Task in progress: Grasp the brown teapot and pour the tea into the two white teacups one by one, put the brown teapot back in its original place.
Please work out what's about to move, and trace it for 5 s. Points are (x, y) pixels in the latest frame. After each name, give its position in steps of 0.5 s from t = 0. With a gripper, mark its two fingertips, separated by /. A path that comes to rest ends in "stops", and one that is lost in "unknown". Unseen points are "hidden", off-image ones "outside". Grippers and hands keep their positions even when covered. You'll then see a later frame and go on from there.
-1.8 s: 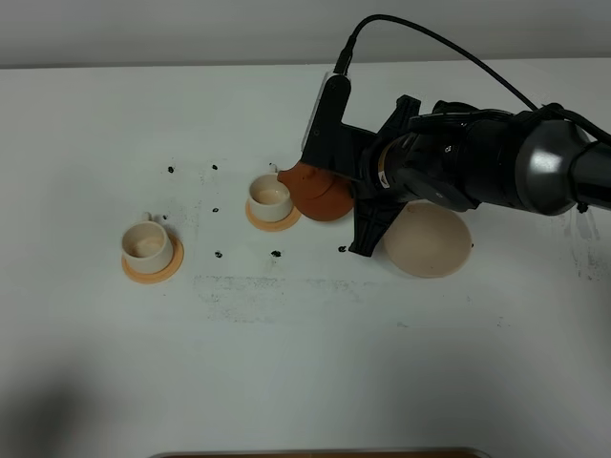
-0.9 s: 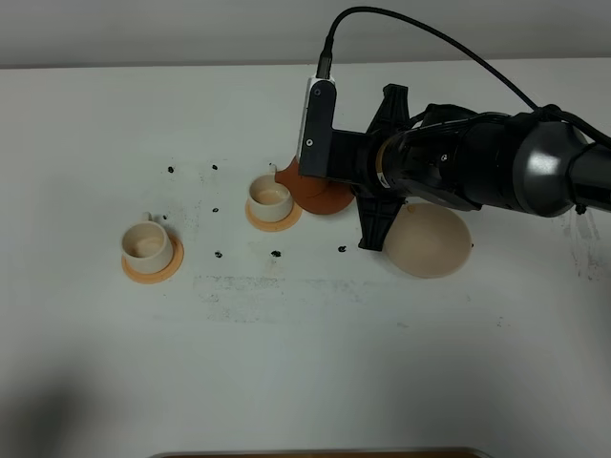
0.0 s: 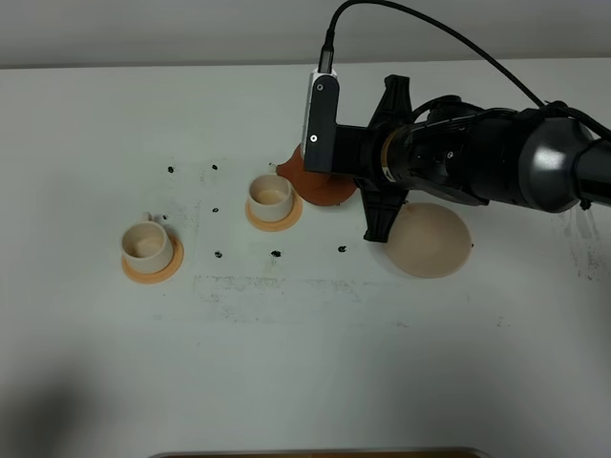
brown clay teapot: (323, 172) (323, 177) (324, 176) (325, 173) (324, 169) (323, 166) stops
black robot gripper: (363, 171)/(362, 180) (362, 175)/(361, 185) (362, 174)/(362, 184) (363, 171)/(363, 180) (362, 167)/(362, 177) (361, 164)/(362, 173) stops

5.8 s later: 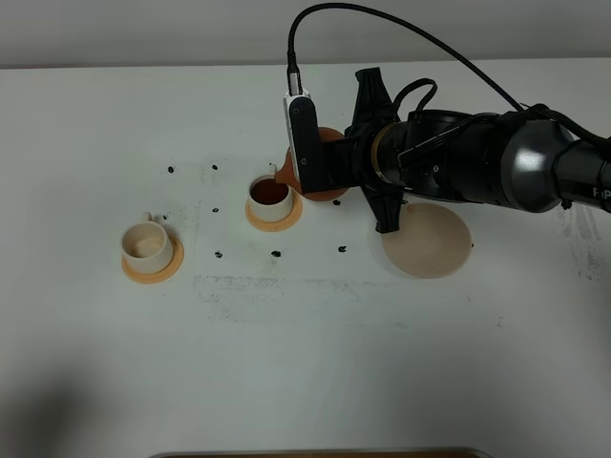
brown clay teapot: (319, 165) (317, 161) (315, 158) (316, 148) (335, 155) (343, 180) (339, 208) (338, 227) (338, 229) (299, 242) (239, 259)
black robot gripper: (358, 163)/(359, 173) (357, 161)/(355, 171) (355, 159)/(352, 169) (356, 153)/(352, 163) (372, 166)/(367, 176) (378, 196)/(372, 205) (372, 226)/(366, 236) (369, 245)/(362, 254) (368, 247)/(361, 256) (335, 256)/(328, 267) (282, 267)/(276, 278)

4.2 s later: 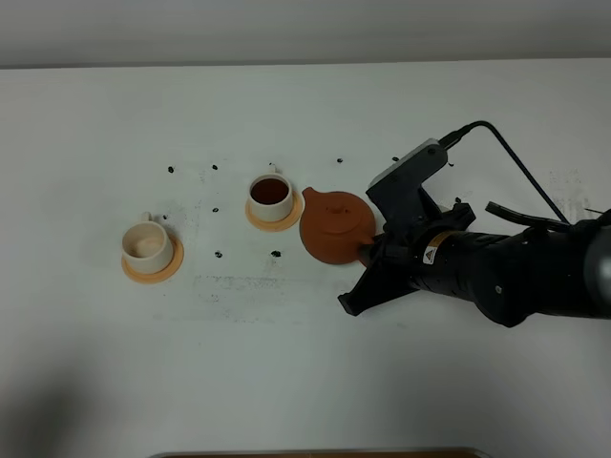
brown clay teapot: (338, 227) (272, 252) (218, 262) (210, 224) (201, 211) (191, 202) (193, 205) (183, 202) (180, 202) (184, 207) (187, 208)
black robot gripper: (368, 245)/(362, 254) (312, 264)/(306, 275) (262, 267)/(257, 278) (251, 227)/(248, 238) (243, 214)/(240, 225) (234, 206)/(232, 217) (234, 208)/(232, 218) (226, 203)/(225, 214) stops

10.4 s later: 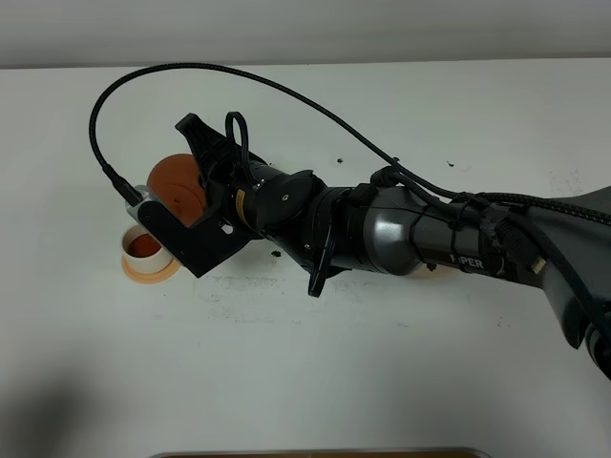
brown clay teapot: (180, 195) (175, 198) (176, 199) (176, 195) (172, 188) (174, 190) (173, 192) (171, 195) (182, 196) (200, 198) (217, 209)
black robot gripper: (214, 192)/(221, 199) (209, 197)/(217, 204) (210, 197)/(218, 204) (209, 194)/(218, 201) (205, 187)/(214, 194) (206, 189)/(215, 196) (206, 190)/(214, 197) (205, 191)/(213, 198) (218, 195)/(222, 203) (240, 202)/(239, 211) (258, 219)/(252, 229)

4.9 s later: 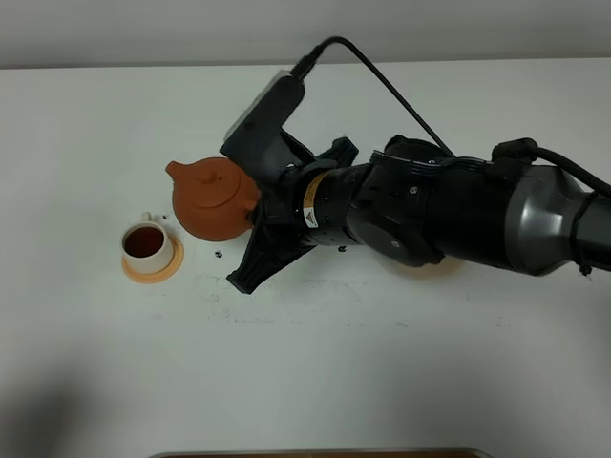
brown clay teapot: (215, 198) (226, 242) (219, 283) (240, 257) (356, 203) (416, 199) (430, 209) (432, 217) (431, 223) (431, 227) (431, 229)
black robot gripper: (257, 207)/(251, 218) (262, 256)/(255, 265) (254, 295)/(247, 304) (276, 269)/(269, 279) (386, 221)/(378, 228) (442, 219)/(433, 225) (455, 229)/(446, 235) (456, 235)/(447, 241) (460, 237)/(442, 245) (473, 231)/(430, 243) (479, 191)/(443, 205)

